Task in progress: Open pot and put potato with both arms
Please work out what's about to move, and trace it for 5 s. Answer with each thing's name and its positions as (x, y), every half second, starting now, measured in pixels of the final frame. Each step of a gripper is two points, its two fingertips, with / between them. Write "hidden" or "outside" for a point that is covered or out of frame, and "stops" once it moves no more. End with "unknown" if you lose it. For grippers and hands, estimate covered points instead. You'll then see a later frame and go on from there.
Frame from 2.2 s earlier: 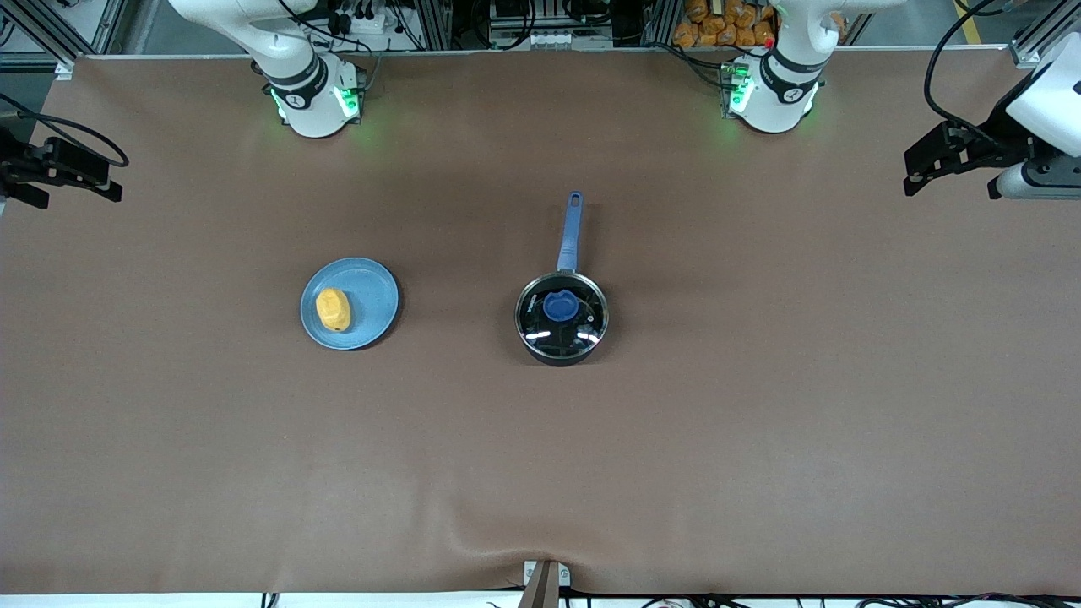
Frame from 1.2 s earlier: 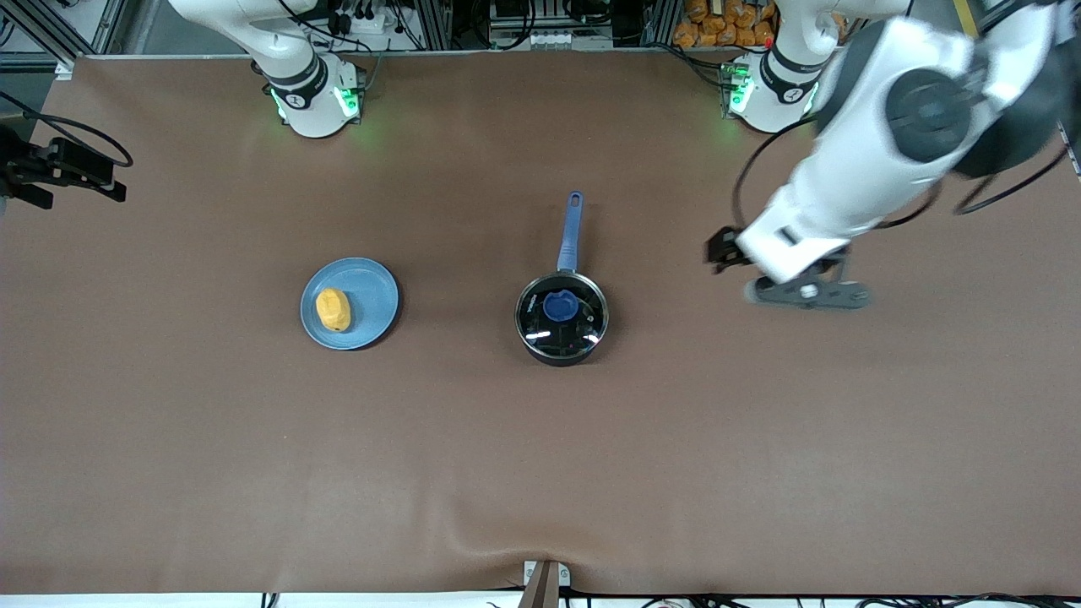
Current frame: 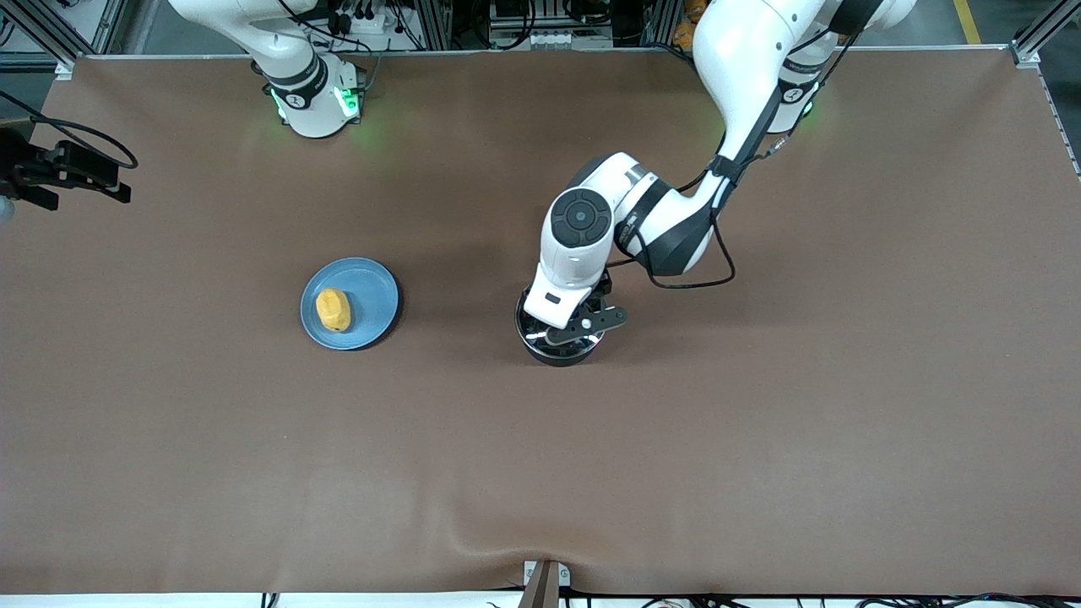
glass lid with blue knob: (561, 316) (561, 316) (561, 316) (587, 321) (736, 342) (792, 351) stops
robot's left gripper: (539, 311)/(585, 298) (539, 309)/(579, 297) (540, 308)/(572, 298) (552, 308)/(587, 297) (714, 335)/(751, 323) (781, 346)/(813, 338) (783, 341)/(813, 335) (825, 354)/(871, 343) (914, 246)/(982, 232) (942, 191)/(1015, 177) (947, 164)/(1025, 153)
robot's right gripper: (59, 202)/(127, 196) (60, 203)/(127, 196) (60, 203)/(127, 196) (60, 203)/(127, 196) (73, 215)/(139, 207) (166, 260)/(225, 249) (239, 287)/(290, 278) (282, 305)/(328, 297) (305, 316)/(349, 307) stops

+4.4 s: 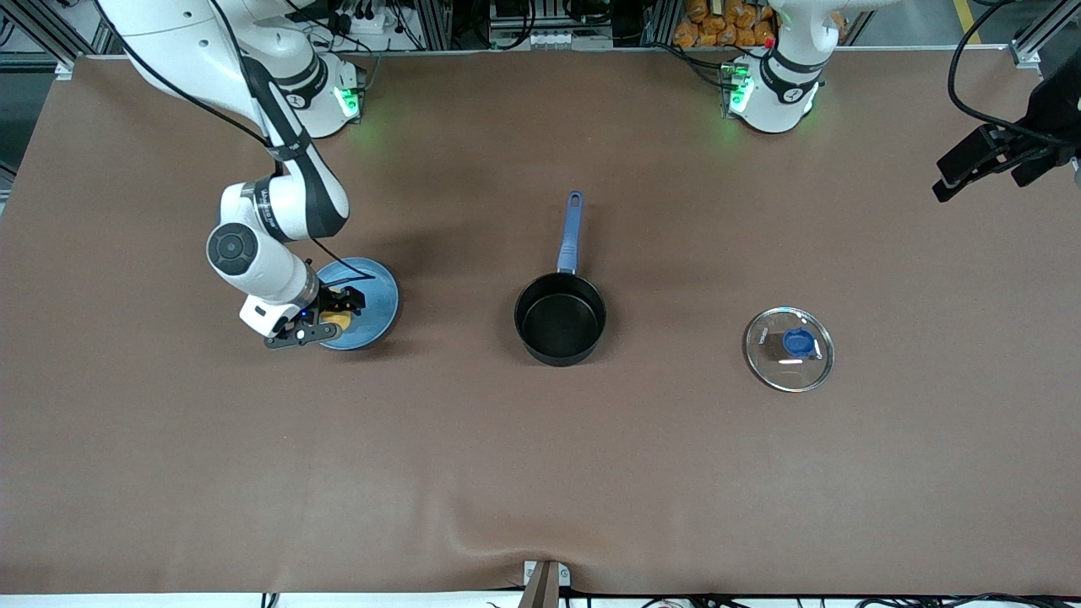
robot's left gripper: (941, 196)/(1014, 181) (950, 165)/(1027, 153) (932, 156)/(1008, 147) (925, 156)/(1001, 148) stops
robot's right gripper: (311, 320)/(354, 312) (312, 320)/(355, 312) (312, 320)/(354, 311) (320, 317)/(348, 312) (320, 317)/(346, 312) (303, 304)/(332, 299) (335, 295)/(367, 290) (447, 288)/(479, 288) (514, 295)/(544, 298) (531, 311)/(559, 314) (539, 316)/(567, 318)

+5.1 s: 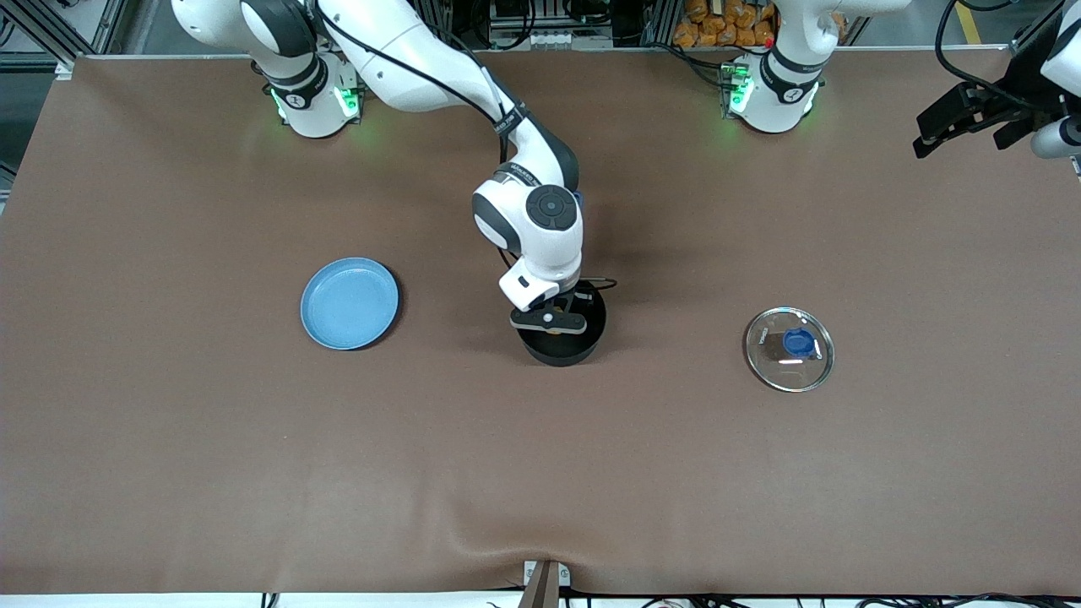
robot's right gripper: (540, 318)/(567, 321) (542, 321)/(569, 323) (542, 321)/(569, 323) (537, 320)/(575, 324) (537, 323)/(578, 327) (522, 310)/(567, 317) (435, 273)/(495, 279) (233, 241)/(306, 236) (76, 227)/(149, 218) (51, 222)/(121, 217) (60, 227)/(129, 222)

